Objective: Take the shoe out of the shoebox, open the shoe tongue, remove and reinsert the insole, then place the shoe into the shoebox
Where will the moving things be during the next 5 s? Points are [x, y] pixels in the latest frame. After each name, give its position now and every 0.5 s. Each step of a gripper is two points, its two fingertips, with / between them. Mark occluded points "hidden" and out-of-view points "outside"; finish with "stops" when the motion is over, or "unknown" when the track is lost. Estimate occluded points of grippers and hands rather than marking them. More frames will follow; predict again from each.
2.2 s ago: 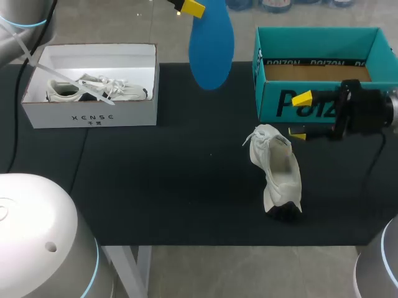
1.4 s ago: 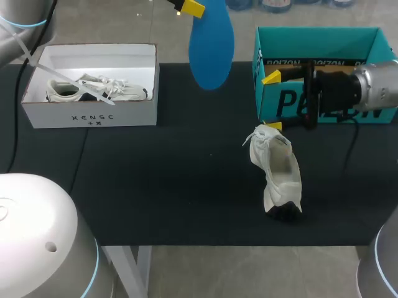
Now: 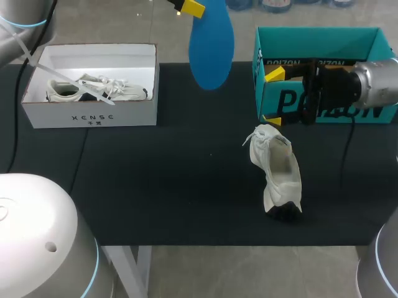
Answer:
blue and black insole: [211, 32] [200, 56] [195, 90] [193, 99] [206, 96] [213, 118] [222, 132] [240, 128] [256, 124] [262, 121] [262, 121]
robot's left gripper: [202, 13]/[202, 13] [195, 47]/[195, 48] [190, 98]/[190, 99] [187, 102]/[186, 104] [199, 94]/[199, 96] [206, 119]/[205, 120] [217, 129]/[217, 131] [233, 122]/[232, 124] [251, 124]/[251, 126] [257, 122]/[256, 123] [259, 117]/[255, 130]
robot's right gripper: [265, 81]/[264, 116] [265, 81]/[264, 116] [265, 81]/[264, 116] [265, 81]/[264, 116] [265, 81]/[264, 116] [265, 81]/[264, 116] [265, 81]/[264, 116] [265, 81]/[264, 116] [265, 82]/[264, 115] [265, 96]/[264, 103] [264, 98]/[264, 100]

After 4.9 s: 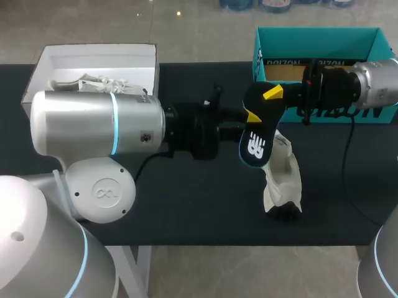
blue and black insole: [262, 121] [262, 121] [262, 121] [262, 121] [262, 121] [262, 121] [262, 121] [262, 121] [262, 121] [269, 130] [259, 130]
robot's left gripper: [258, 122]/[256, 130] [236, 89]/[230, 126] [213, 50]/[200, 92] [210, 39]/[179, 72] [214, 48]/[172, 64] [223, 29]/[179, 33] [253, 25]/[209, 29] [257, 29]/[213, 29] [258, 25]/[214, 25] stops
robot's right gripper: [264, 98]/[264, 100] [264, 98]/[264, 100] [264, 98]/[264, 100] [264, 98]/[264, 100] [264, 98]/[264, 100] [264, 98]/[264, 100] [264, 98]/[264, 100] [264, 98]/[264, 100] [265, 98]/[264, 100] [271, 105]/[271, 106] [260, 104]/[261, 106]

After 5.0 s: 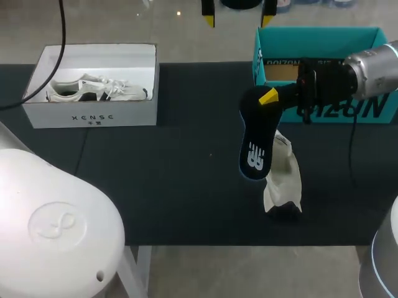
robot's left gripper: [258, 24]/[214, 24] [244, 17]/[198, 22] [213, 47]/[174, 62] [202, 57]/[173, 83] [203, 63]/[189, 96] [198, 68]/[191, 103] [208, 79]/[201, 111] [240, 100]/[232, 131] [255, 110]/[250, 133] [256, 126]/[255, 128] [256, 125]/[256, 126]
robot's right gripper: [260, 104]/[261, 106] [260, 104]/[260, 106] [260, 104]/[260, 106] [260, 104]/[260, 106] [260, 104]/[260, 106] [260, 104]/[260, 106] [260, 104]/[260, 106] [260, 104]/[260, 106] [260, 104]/[260, 106] [260, 104]/[260, 106] [272, 100]/[275, 117]

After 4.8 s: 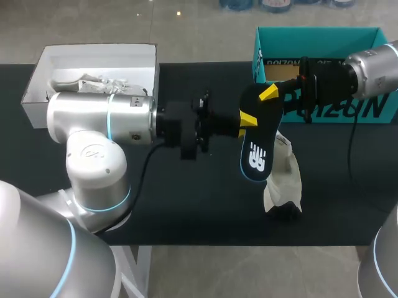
blue and black insole: [260, 129] [257, 129] [258, 131] [259, 133] [260, 135] [261, 136] [259, 138] [256, 140] [254, 141] [253, 144] [252, 148]
robot's left gripper: [256, 125]/[256, 127] [253, 124]/[253, 125] [253, 130]/[253, 131] [254, 127]/[254, 129] [257, 129]/[256, 130] [257, 131]/[257, 133] [255, 134]/[255, 135] [252, 135]/[252, 136] [251, 135]/[250, 137] [250, 138]/[250, 140] [248, 142]/[248, 143]
robot's right gripper: [260, 100]/[261, 109] [299, 116]/[307, 143] [312, 135]/[330, 157] [311, 156]/[332, 172] [337, 192]/[357, 192] [373, 175]/[392, 174] [377, 174]/outside [377, 175]/outside [378, 175]/outside [373, 166]/[397, 164] [370, 161]/[393, 160]

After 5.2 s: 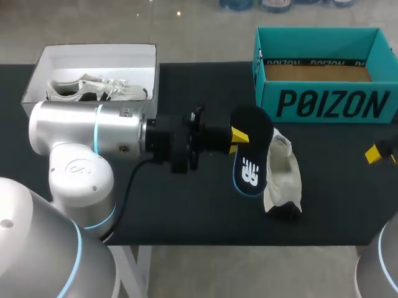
blue and black insole: [252, 150] [252, 157] [258, 177] [259, 179] [258, 183] [263, 188] [278, 185] [285, 179] [284, 174] [285, 170] [282, 169]
robot's left gripper: [248, 142]/[247, 144] [248, 148]/[247, 149] [254, 172]/[254, 174] [254, 173]/[254, 175] [254, 173]/[254, 175] [255, 192]/[255, 194] [274, 182]/[273, 184] [281, 176]/[280, 177] [280, 173]/[279, 174] [281, 166]/[280, 167] [278, 165]/[276, 168]

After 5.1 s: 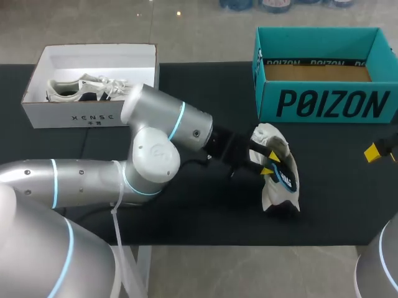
blue and black insole: [282, 169] [282, 170] [282, 169] [279, 165] [279, 165] [280, 164] [279, 163] [278, 163] [278, 163] [279, 162] [277, 159]
robot's left gripper: [278, 164]/[274, 170] [279, 159]/[270, 180] [281, 168]/[277, 176] [276, 170]/[275, 171] [280, 164]/[274, 175] [280, 167]/[275, 178] [278, 166]/[277, 167] [276, 168]/[274, 172] [278, 162]/[273, 172] [278, 169]/[277, 170] [275, 163]/[275, 164]

